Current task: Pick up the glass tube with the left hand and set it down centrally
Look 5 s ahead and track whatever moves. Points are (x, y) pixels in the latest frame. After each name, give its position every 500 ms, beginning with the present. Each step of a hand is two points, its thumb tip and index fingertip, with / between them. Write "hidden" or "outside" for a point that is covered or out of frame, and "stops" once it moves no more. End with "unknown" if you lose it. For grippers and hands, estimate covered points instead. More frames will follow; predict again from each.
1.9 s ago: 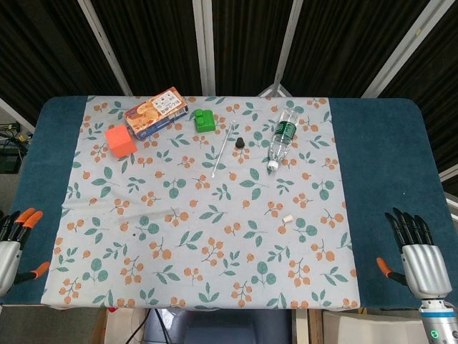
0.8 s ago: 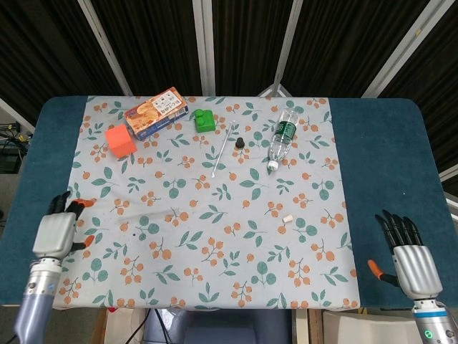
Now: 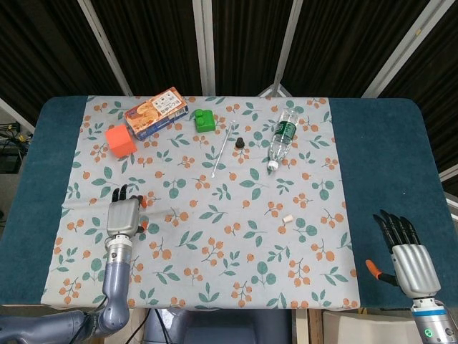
clear glass test tube: (146, 216) (146, 216) (146, 216) (152, 212) (166, 203) (182, 188) (187, 187) (185, 182) (182, 180) (180, 178) (177, 177)
left robot hand: (146, 223)/(145, 205) (149, 223)/(148, 210) (150, 222)/(149, 211) (154, 217)/(155, 207) (164, 207)/(166, 198) (177, 193)/(180, 184) (182, 192)/(185, 183) (180, 187)/(182, 178) (177, 185)/(180, 176) (175, 183)/(177, 174) (172, 182)/(174, 173)
right robot hand: (366, 260)/(374, 214) (366, 260)/(373, 215) (366, 260)/(373, 215) (366, 260)/(374, 215) (364, 257)/(372, 212) (348, 242)/(354, 209) (321, 229)/(317, 206) (301, 226)/(296, 209) (296, 226)/(291, 210) (293, 222)/(289, 209) (293, 221)/(289, 210)

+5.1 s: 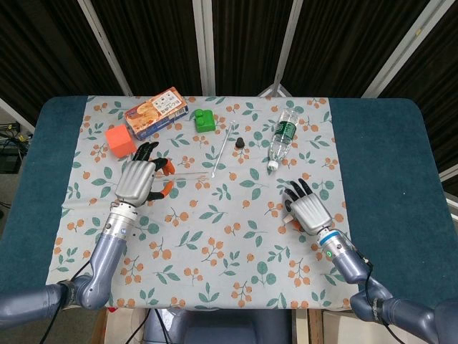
clear glass test tube: (176, 177) (174, 177) (172, 176) (176, 177) (194, 180) (213, 181) (217, 178) (219, 177) (221, 179) stops
small white stopper: (288, 219) (288, 219) (288, 219) (296, 204) (311, 174) (299, 169) (278, 163) (260, 161) (256, 165) stops
left robot hand: (172, 182)/(173, 173) (170, 182)/(171, 173) (168, 181)/(170, 172) (172, 182)/(174, 173) (190, 186)/(191, 176) (209, 187)/(210, 179) (214, 183)/(215, 175) (216, 182)/(217, 174) (219, 184)/(219, 176) stops
right robot hand: (293, 221)/(289, 211) (292, 221)/(289, 212) (291, 221)/(288, 214) (298, 206)/(296, 198) (313, 178)/(315, 169) (300, 174)/(302, 164) (281, 167)/(281, 158) (264, 166)/(262, 156) (260, 169)/(258, 159) stops

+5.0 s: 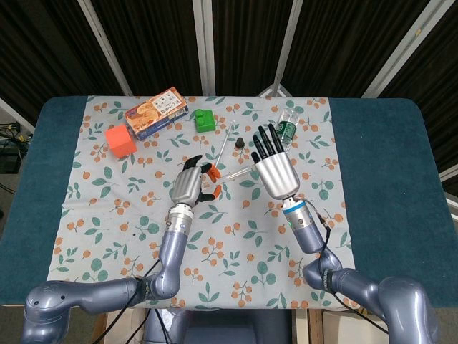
clear glass test tube: (223, 180) (219, 181) (222, 182) (223, 182) (225, 183) (227, 184) (228, 184) (229, 185) (228, 183) (223, 181) (204, 196)
small white stopper: (255, 167) (255, 168) (254, 169) (254, 170) (254, 171) (255, 172) (255, 173) (256, 173) (256, 172) (251, 171) (233, 189)
left robot hand: (220, 186)/(220, 177) (218, 186)/(218, 178) (219, 188)/(219, 179) (220, 188)/(220, 179) (222, 189)/(222, 180) (223, 190)/(223, 181) (225, 189)/(224, 181) (226, 190)/(225, 181) (226, 189)/(225, 180) (220, 188)/(220, 180) (200, 202)/(201, 193)
right robot hand: (260, 171)/(256, 161) (259, 172)/(255, 162) (258, 173)/(255, 163) (258, 173)/(255, 163) (258, 175)/(254, 164) (258, 176)/(254, 166) (258, 176)/(253, 166) (259, 177)/(253, 167) (260, 176)/(245, 151) (274, 176)/(255, 145) (294, 174)/(279, 139)

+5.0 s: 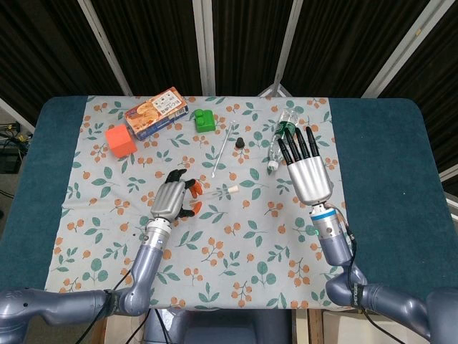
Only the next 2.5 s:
clear glass test tube: (204, 196) (189, 207) (186, 210) (184, 212) stops
small white stopper: (233, 189) (219, 206) (217, 210) (214, 215) stops
left robot hand: (200, 202)/(201, 193) (186, 212)/(188, 204) (185, 214)/(186, 206) (182, 216)/(185, 201) (170, 213)/(173, 183) (122, 229)/(121, 187)
right robot hand: (294, 174)/(279, 139) (297, 174)/(285, 140) (295, 174)/(286, 140) (297, 174)/(288, 140) (310, 182)/(307, 142) (352, 217)/(361, 173)

